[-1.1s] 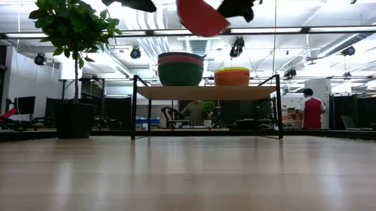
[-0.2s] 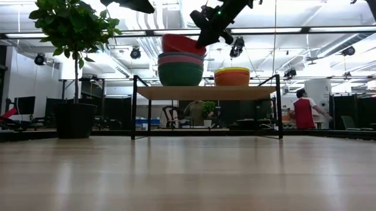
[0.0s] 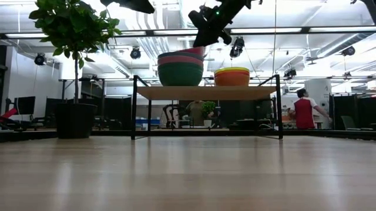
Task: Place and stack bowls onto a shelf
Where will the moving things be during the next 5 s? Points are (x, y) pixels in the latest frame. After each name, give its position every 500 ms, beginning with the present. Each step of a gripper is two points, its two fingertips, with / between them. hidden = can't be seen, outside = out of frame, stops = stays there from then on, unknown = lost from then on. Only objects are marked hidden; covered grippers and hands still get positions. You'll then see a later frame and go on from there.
robot's left gripper: (151, 11)/(153, 10) (151, 11)/(153, 10) (152, 11)/(153, 10) (152, 11)/(154, 10) (155, 17)/(156, 16) (131, 12)/(131, 11) (113, 9)/(112, 7) (107, 15)/(105, 13) (99, 27)/(97, 24) (103, 46)/(101, 43) (105, 56)/(103, 54)
robot's right gripper: (196, 44)/(198, 44) (198, 31)/(200, 33) (202, 49)/(202, 49) (199, 35)/(199, 35) (205, 31)/(205, 31) (248, 22)/(248, 22) (280, 32)/(280, 32) (295, 45)/(295, 45) (293, 57)/(293, 57) (293, 63)/(293, 63) (292, 63)/(292, 63)

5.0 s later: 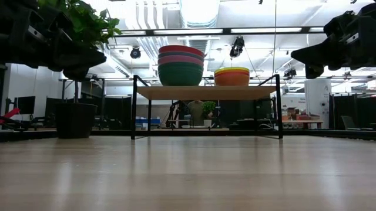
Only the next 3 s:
robot's left gripper: (105, 57)/(103, 55) (106, 70)/(104, 68) (105, 84)/(103, 83) (104, 97)/(102, 96) (102, 110)/(99, 110) (99, 122)/(96, 122) (95, 131)/(93, 132)

